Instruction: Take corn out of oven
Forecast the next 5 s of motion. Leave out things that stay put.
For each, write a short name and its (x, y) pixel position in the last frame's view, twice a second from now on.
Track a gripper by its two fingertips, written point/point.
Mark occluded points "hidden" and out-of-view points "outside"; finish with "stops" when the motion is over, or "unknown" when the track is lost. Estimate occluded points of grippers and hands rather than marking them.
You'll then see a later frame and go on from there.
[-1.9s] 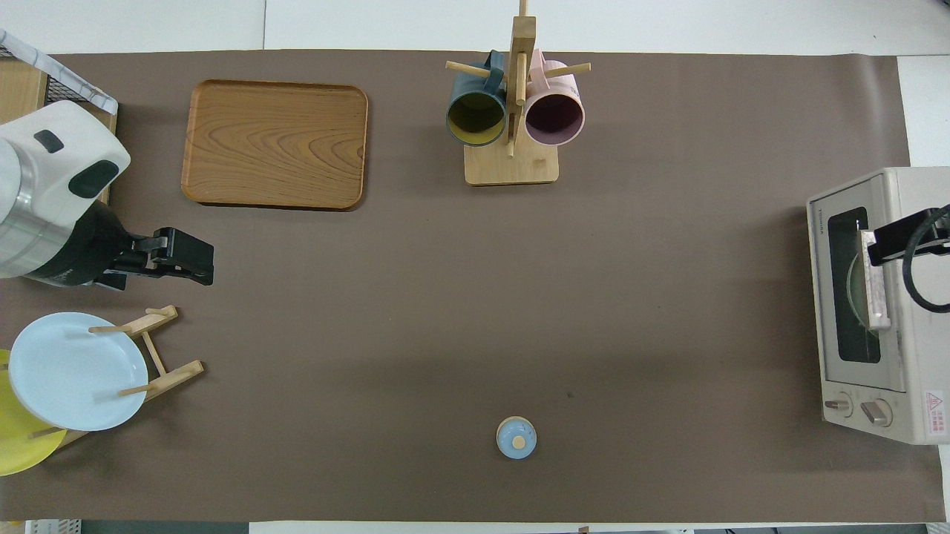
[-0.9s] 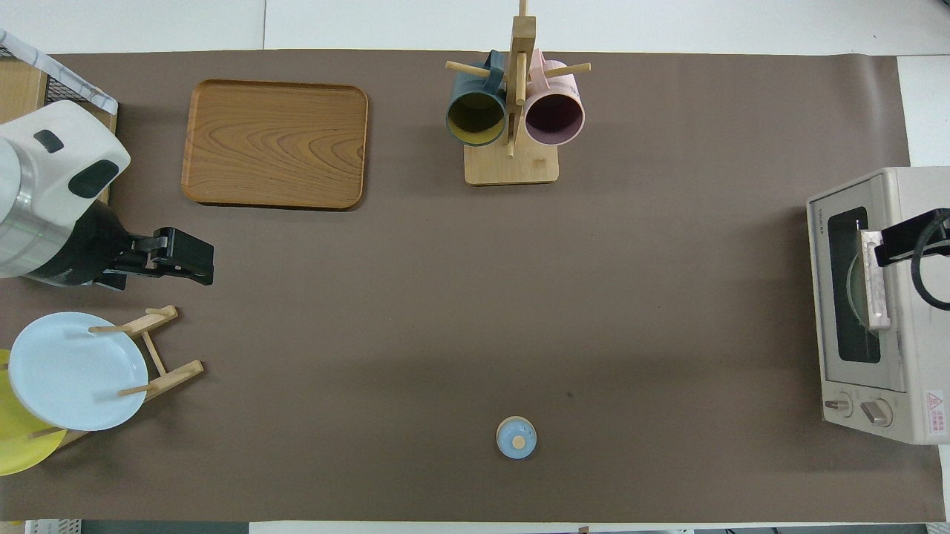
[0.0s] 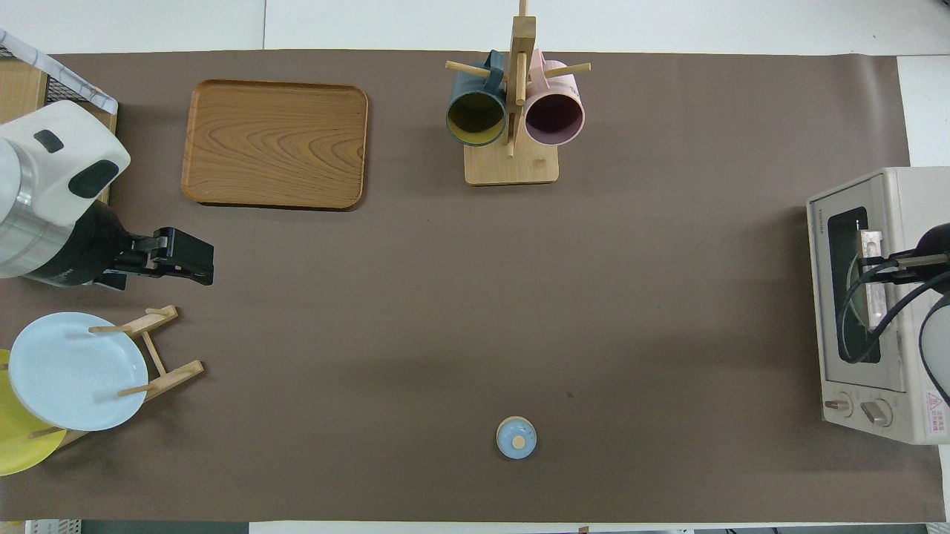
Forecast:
toaster oven door: (857, 280) (856, 280) (855, 280) (854, 280) (847, 281) (820, 283) (792, 286) (778, 288) stops
robot's right gripper: (871, 274)/(870, 274) (883, 282)/(882, 282) (882, 284)/(882, 284) (882, 284)/(882, 284) (870, 283)/(869, 283) (800, 277)/(799, 277) (740, 271)/(740, 271) (715, 274)/(715, 274) (706, 262)/(705, 262) (743, 271)/(719, 271) (803, 286)/(780, 285)

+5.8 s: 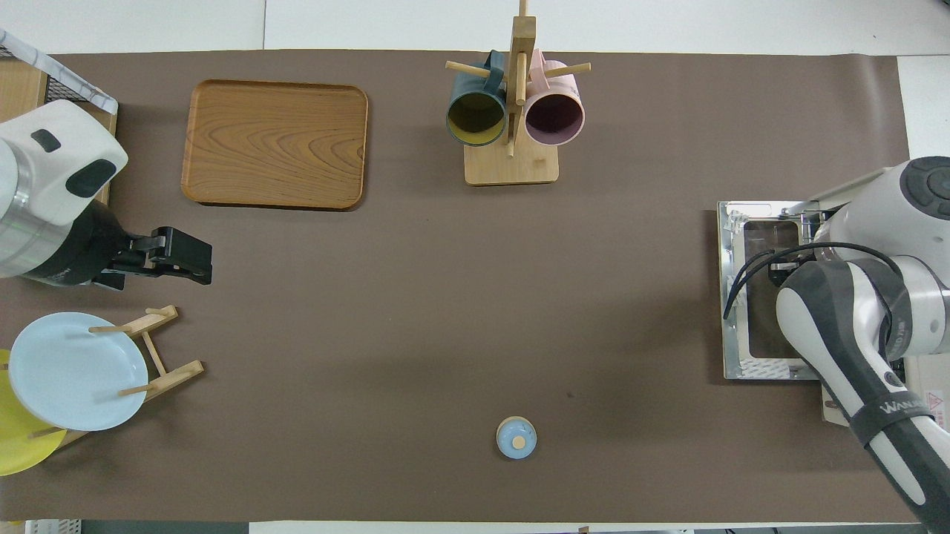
robot's left gripper: (202, 271)/(120, 278) (202, 271)/(120, 278) (202, 271)/(120, 278) (199, 270)/(117, 277) (194, 267)/(111, 274) (191, 259)/(109, 268) (181, 252)/(99, 262) (180, 248)/(99, 259) (194, 247)/(113, 256) (307, 261)/(233, 266) (458, 290)/(395, 294)
robot's right gripper: (810, 288)/(789, 287) (807, 287)/(789, 286) (798, 289)/(786, 288) (774, 287)/(772, 287) (673, 286)/(671, 286) (516, 296)/(515, 296) (478, 308)/(477, 308) (482, 307)/(458, 300) (560, 284)/(547, 281) (657, 289)/(657, 289) (697, 304)/(697, 303)

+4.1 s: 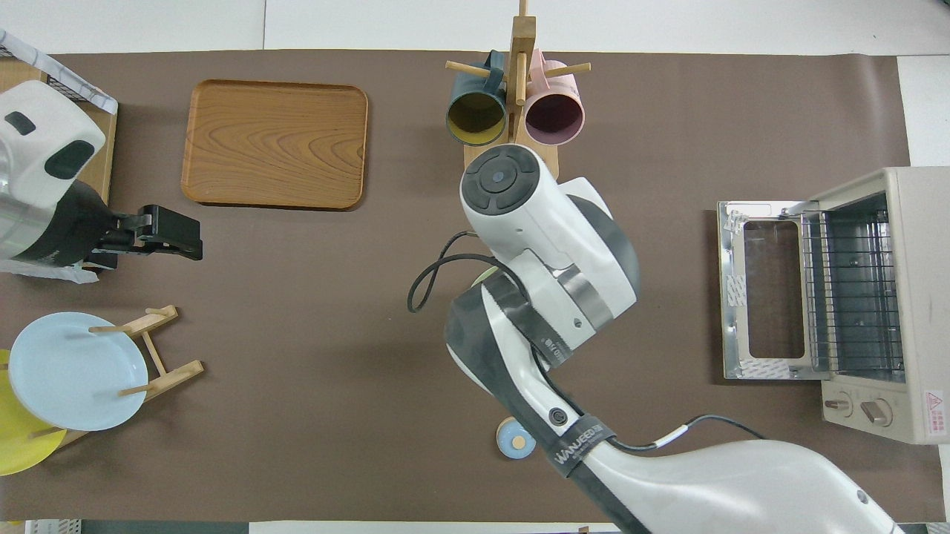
toaster oven door: (772, 289) (772, 289) (772, 289) (772, 289) (781, 288) (841, 281) (857, 280) stops
yellow corn cob: hidden hidden (514, 322) (514, 322) (515, 322) (512, 316) (482, 285) (391, 214) (295, 149) (278, 132) (284, 131)
robot's left gripper: (212, 252)/(132, 259) (352, 271)/(281, 276) (486, 293)/(426, 300) (533, 302)/(480, 311) (534, 305)/(483, 315) (526, 309)/(497, 316) (485, 262)/(456, 270) (348, 163)/(317, 170) (289, 120)/(260, 125) (292, 122)/(265, 126) (295, 118)/(255, 123)
robot's right gripper: (592, 281)/(591, 281) (677, 295)/(677, 295) (707, 303)/(707, 303) (717, 306)/(716, 305) (744, 298)/(743, 298) (867, 294)/(866, 294) (887, 296)/(887, 296) (943, 287)/(943, 287) (916, 258)/(915, 258) (929, 254)/(866, 258) (947, 250)/(861, 256)

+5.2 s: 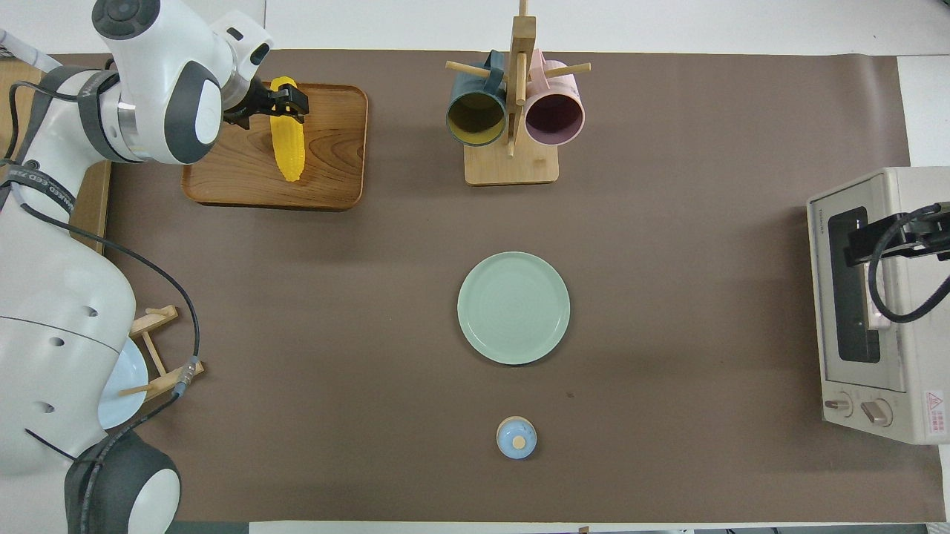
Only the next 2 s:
robot's left gripper: (295, 113)/(244, 120) (251, 129)/(188, 135) (191, 200)/(111, 207) (197, 274)/(117, 283) (197, 273)/(117, 282)
robot's right gripper: (940, 250)/(854, 256) (944, 249)/(858, 254) outside/(872, 253) outside/(885, 259) outside/(881, 260)

